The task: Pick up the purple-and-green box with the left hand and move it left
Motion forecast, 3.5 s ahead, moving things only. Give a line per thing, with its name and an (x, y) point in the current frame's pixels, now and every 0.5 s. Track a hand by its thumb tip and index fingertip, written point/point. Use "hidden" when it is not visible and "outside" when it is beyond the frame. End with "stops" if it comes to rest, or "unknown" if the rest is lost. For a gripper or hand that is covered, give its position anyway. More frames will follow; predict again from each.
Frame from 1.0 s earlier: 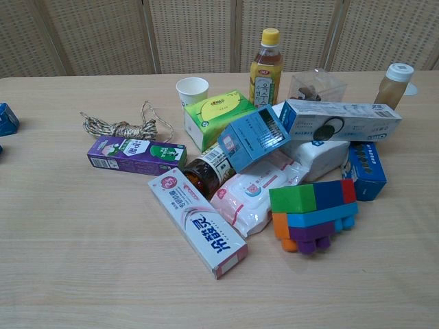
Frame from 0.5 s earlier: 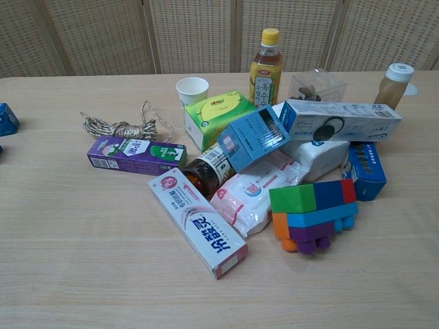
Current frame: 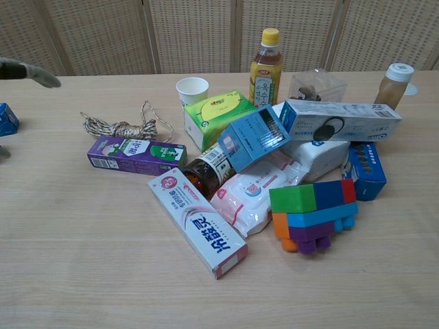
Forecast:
purple-and-green box: (137, 156) (137, 156) (137, 156) (135, 157) (127, 158) (118, 122) (48, 49) (16, 14)
left robot hand: (8, 154)/(58, 85) (106, 165)/(143, 113) (136, 173)/(167, 129) (141, 176)/(164, 142) (140, 173)/(156, 143) (132, 137)/(144, 104) (66, 62)/(73, 15) outside

